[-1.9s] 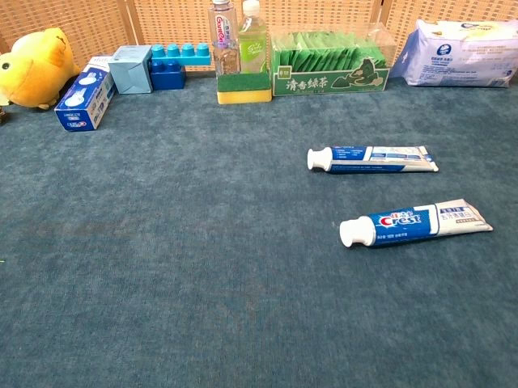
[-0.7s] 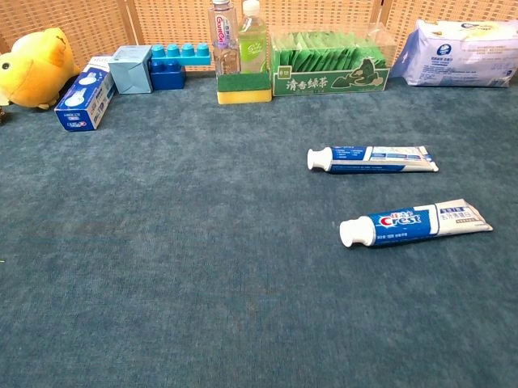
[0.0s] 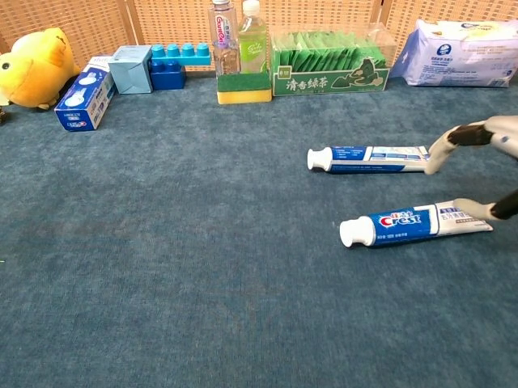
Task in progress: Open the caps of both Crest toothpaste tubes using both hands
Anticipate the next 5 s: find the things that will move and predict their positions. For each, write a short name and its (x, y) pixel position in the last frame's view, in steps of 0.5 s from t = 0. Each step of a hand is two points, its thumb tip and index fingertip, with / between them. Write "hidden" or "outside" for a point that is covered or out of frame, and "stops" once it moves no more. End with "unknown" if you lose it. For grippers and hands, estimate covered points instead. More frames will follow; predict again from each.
blue and white Crest toothpaste tube: (414, 224) (414, 224) (414, 224) (409, 221) (400, 218) (415, 207) (437, 192) (427, 193) (404, 189) (378, 192) (354, 195)
left robot hand: outside outside outside outside outside outside outside (56, 132)/(94, 87) (164, 155)/(200, 112) (220, 165)/(252, 125) (242, 174)/(272, 137)
right robot hand: (456, 203)/(429, 171) (441, 221)/(416, 190) (430, 234)/(405, 196) (421, 236)/(398, 201) (407, 231)/(392, 202) (411, 215)/(400, 187) (437, 202)/(425, 170) (433, 204)/(419, 168) (404, 199)/(391, 162) (378, 202)/(365, 164) (354, 205)/(342, 167)

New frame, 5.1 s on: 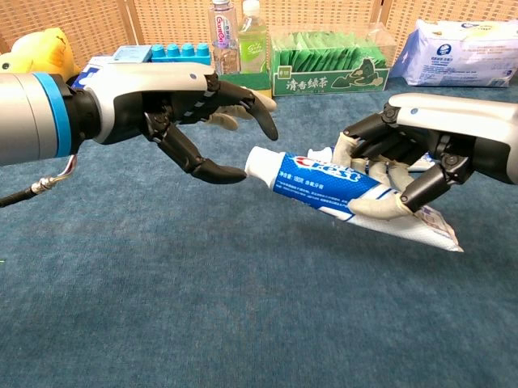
blue and white Crest toothpaste tube: (350, 196) (345, 197) (348, 192) (354, 190) (362, 188) (366, 194) (370, 204) (372, 217) (397, 224) (404, 244) (398, 256)
left robot hand: (244, 175)/(274, 138) (252, 171)/(279, 145) (252, 171)/(276, 146) (254, 165)/(275, 142) (259, 157)/(279, 135) (256, 150)/(278, 130) (254, 143)/(276, 126) (246, 124)/(277, 116) (179, 85)/(217, 74) (54, 71)/(91, 53) outside
right robot hand: (351, 205)/(339, 167) (343, 207)/(332, 167) (346, 200)/(335, 161) (350, 196)/(339, 157) (357, 195)/(346, 154) (361, 203)/(349, 159) (364, 216)/(350, 167) (363, 227)/(347, 179) (387, 232)/(371, 192) (415, 233)/(396, 216) (427, 218)/(405, 209)

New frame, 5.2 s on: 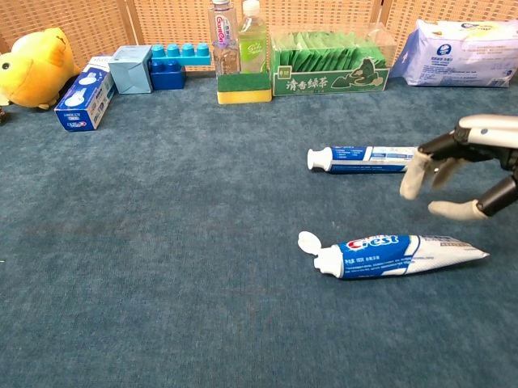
blue and white Crest toothpaste tube: (372, 159) (372, 159) (372, 159) (372, 159) (372, 159) (366, 160) (366, 156) (386, 155) (389, 155) (377, 156) (358, 158)
left robot hand: outside outside outside outside outside outside outside (4, 119)/(52, 95) (106, 129)/(146, 107) (203, 140)/(235, 119) (239, 148)/(266, 125)
right robot hand: (431, 208)/(407, 196) (412, 176)/(379, 136) (391, 165)/(366, 129) (390, 167)/(371, 135) (392, 171)/(376, 145) (379, 170)/(369, 145) (371, 163)/(368, 141) (389, 159)/(388, 136) (394, 158)/(392, 133) (383, 158)/(381, 133) (364, 160)/(363, 136)

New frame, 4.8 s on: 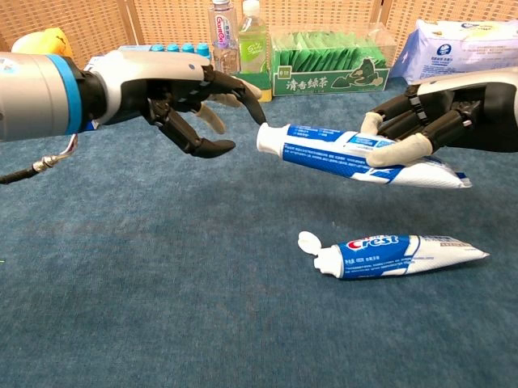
blue and white Crest toothpaste tube: (362, 158) (351, 158) (352, 159) (362, 164) (367, 172) (367, 171) (366, 175) (370, 182) (374, 186) (366, 185) (365, 180)
left robot hand: (234, 145)/(263, 123) (247, 152)/(271, 128) (251, 150)/(274, 126) (253, 138)/(280, 121) (255, 135)/(285, 133) (260, 147)/(288, 129) (260, 144)/(286, 129) (255, 136)/(283, 140) (256, 138)/(287, 141) (261, 152)/(292, 137) (257, 153)/(286, 135)
right robot hand: (368, 160)/(367, 136) (358, 160)/(357, 137) (359, 161)/(358, 137) (368, 167)/(366, 141) (374, 174)/(370, 148) (373, 173)/(369, 146) (374, 179)/(370, 151) (377, 184)/(372, 155) (379, 188)/(373, 157) (369, 187)/(364, 156) (369, 179)/(364, 151)

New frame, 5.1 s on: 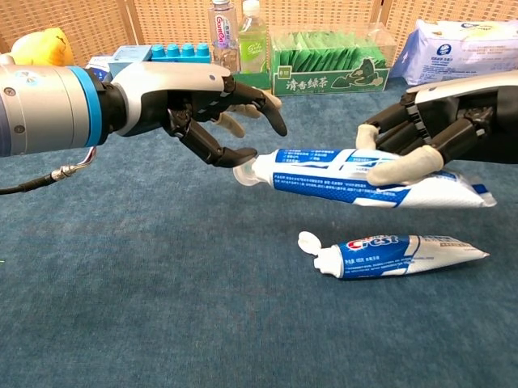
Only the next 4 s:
blue and white Crest toothpaste tube: (366, 179) (373, 164) (379, 146) (391, 144) (407, 147) (418, 171) (411, 210) stops
left robot hand: (256, 152)/(284, 134) (250, 159)/(281, 138) (243, 151)/(269, 118) (188, 99)/(224, 75) (63, 76)/(108, 47) outside outside outside outside
right robot hand: (370, 177)/(364, 150) (371, 157)/(366, 134) (375, 137)/(370, 117) (387, 136)/(385, 117) (403, 142)/(402, 124) (425, 136)/(416, 125) (456, 109)/(434, 108) (500, 104)/(474, 83) outside

